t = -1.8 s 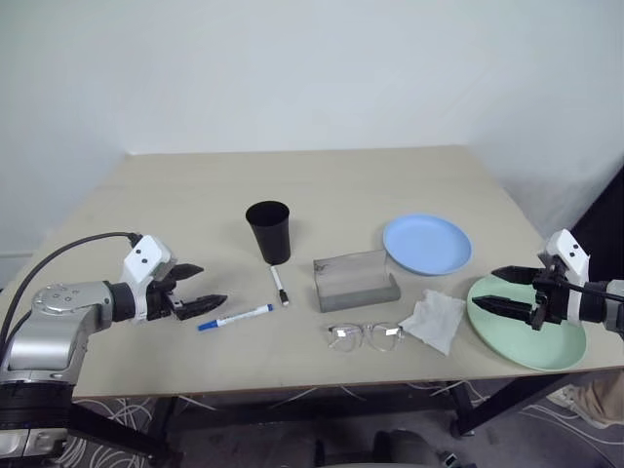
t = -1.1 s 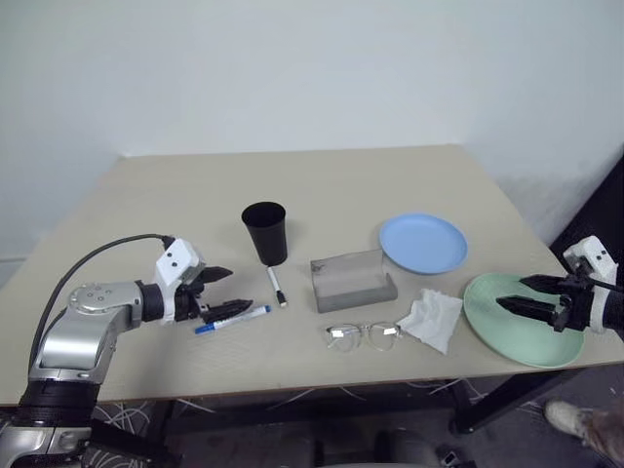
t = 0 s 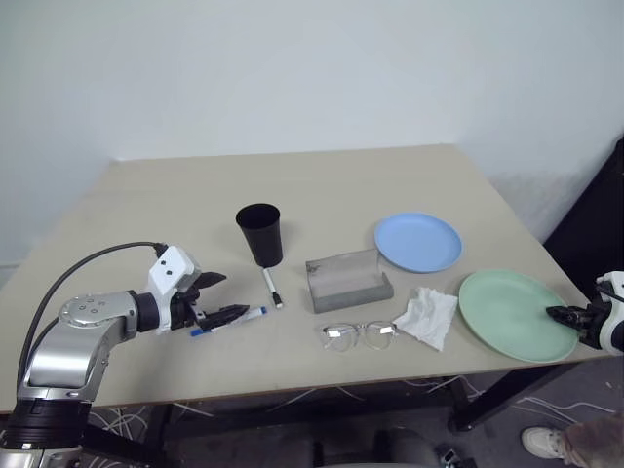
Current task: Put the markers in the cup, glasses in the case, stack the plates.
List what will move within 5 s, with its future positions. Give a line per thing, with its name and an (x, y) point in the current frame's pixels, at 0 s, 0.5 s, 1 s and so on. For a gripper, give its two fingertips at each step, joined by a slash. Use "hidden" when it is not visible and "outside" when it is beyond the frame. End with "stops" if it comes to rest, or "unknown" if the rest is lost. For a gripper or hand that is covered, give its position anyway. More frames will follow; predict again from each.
green plate: (519, 316) (521, 292) (488, 241) (439, 221) (419, 231) (411, 235) stops
black-capped marker: (273, 288) (272, 287) (269, 288) (273, 289) (268, 291) stops
blue-capped marker: (228, 322) (228, 321) (225, 323) (228, 324) (223, 326) stops
right gripper: (546, 310)/(552, 316) (556, 285)/(561, 292) (525, 238)/(530, 245) (473, 212)/(478, 219) (450, 216)/(455, 224) (442, 221)/(447, 229) (430, 223)/(437, 233) (423, 237)/(441, 233) (415, 281)/(434, 260) (412, 319)/(427, 289) (418, 322)/(429, 302)

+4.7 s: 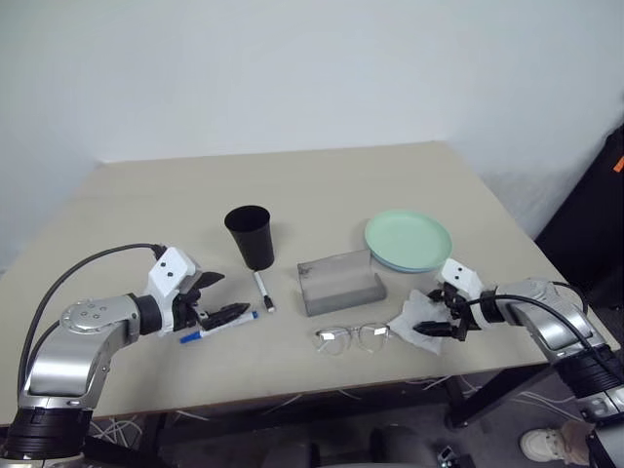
white tissue: (421, 320) (425, 316) (408, 273) (411, 223) (423, 244) (430, 245) stops
left gripper: (251, 304)/(225, 276) (252, 305)/(226, 276) (252, 303)/(226, 274) (260, 296)/(236, 268) (263, 301)/(240, 272) (309, 298)/(297, 255) (329, 314)/(319, 275) (348, 330)/(341, 295) (363, 342)/(358, 311) (362, 342)/(358, 315) (364, 334)/(361, 322)
right gripper: (412, 328)/(427, 295) (422, 319)/(431, 307) (409, 273)/(418, 268) (413, 238)/(415, 212) (409, 235)/(418, 214) (408, 214)/(430, 188) (420, 230)/(437, 200) (433, 246)/(445, 211) (444, 259)/(450, 222) stops

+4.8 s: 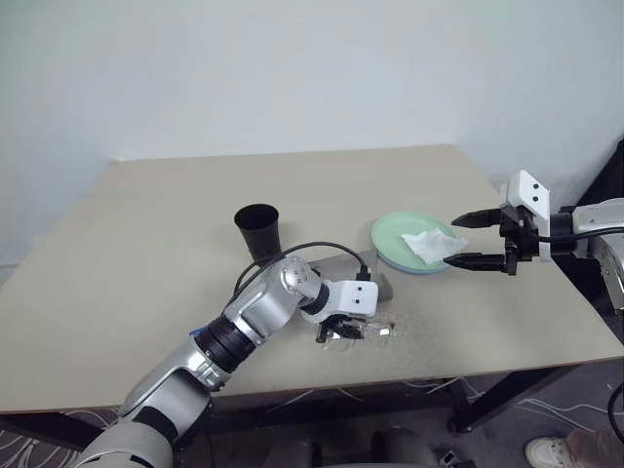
clear-framed glasses: (358, 334) (361, 335) (370, 334) (366, 306) (351, 271) (353, 281) (350, 285) (349, 288) stops
left gripper: (364, 337)/(360, 322) (364, 330)/(362, 322) (371, 325)/(369, 320) (366, 297)/(364, 292) (350, 262)/(349, 257) (352, 274)/(350, 269) (348, 278)/(346, 273) (347, 283)/(346, 277) (353, 267)/(352, 261) (343, 224)/(341, 219) (337, 249)/(335, 245)

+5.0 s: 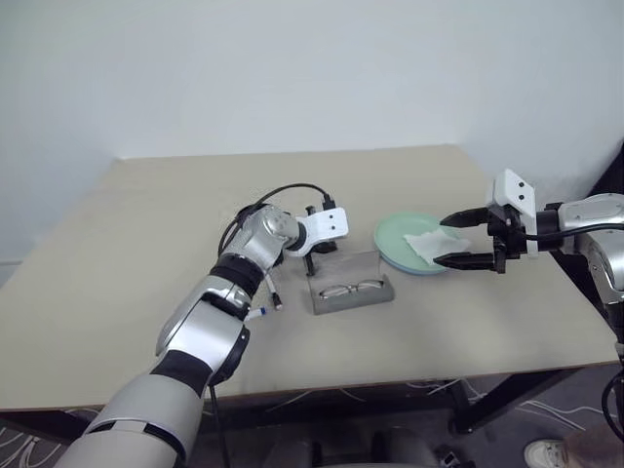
black-capped marker: (272, 289) (272, 289) (272, 289) (272, 289) (272, 289) (272, 289) hidden hidden hidden (273, 288) (286, 284)
left gripper: (337, 249)/(335, 245) (341, 275)/(339, 270) (346, 275)/(344, 270) (326, 285)/(314, 256) (298, 285)/(281, 259) (296, 287)/(270, 270) (292, 291)/(263, 277) (290, 294)/(261, 282) (285, 292)/(260, 284) (276, 290)/(266, 287) (287, 290)/(280, 284)
right gripper: (433, 260)/(439, 223) (431, 260)/(437, 223) (430, 260)/(436, 223) (428, 261)/(433, 224) (425, 261)/(429, 224) (424, 261)/(428, 224) stops

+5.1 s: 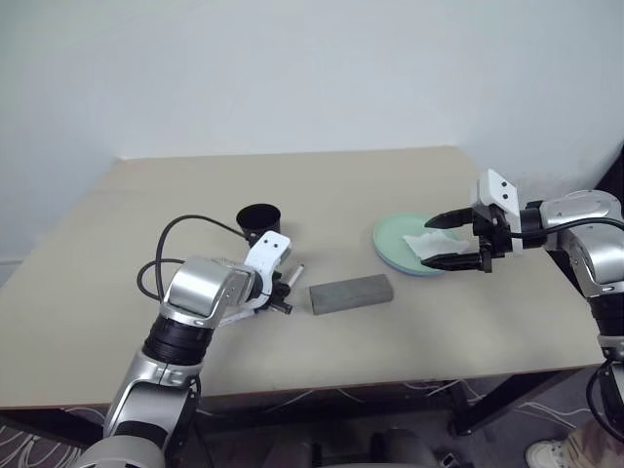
black-capped marker: (290, 283) (304, 237) (285, 198) (273, 201) (260, 205) (257, 208) hidden hidden hidden hidden hidden
left gripper: (290, 290)/(283, 284) (297, 247)/(291, 241) (274, 207)/(270, 202) (263, 204)/(259, 204) (252, 202)/(249, 207) (251, 198)/(247, 210) (255, 188)/(249, 213) (257, 176)/(248, 208) (253, 246)/(252, 210) (240, 314)/(240, 282) (243, 325)/(240, 292)

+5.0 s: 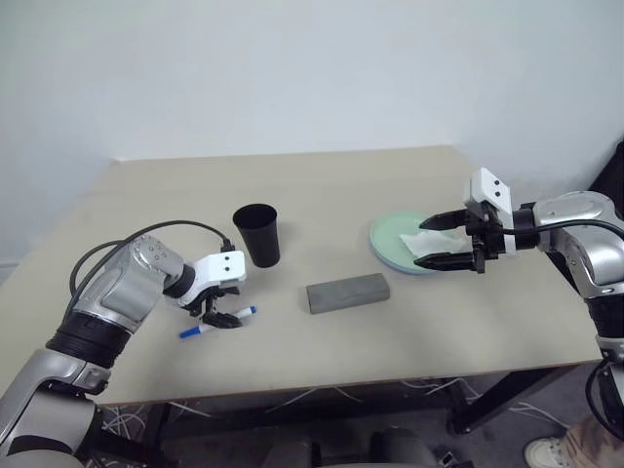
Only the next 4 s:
blue-capped marker: (217, 323) (217, 323) (215, 324) (221, 312) (236, 270) (251, 227) (263, 196) (263, 210) (266, 227)
left gripper: (243, 325)/(240, 292) (243, 330)/(237, 299) (236, 321)/(233, 312) (242, 309)/(239, 300) (252, 262)/(247, 256) (262, 216)/(255, 211) (271, 182)/(261, 178) (271, 194)/(261, 191) (278, 198)/(252, 186)

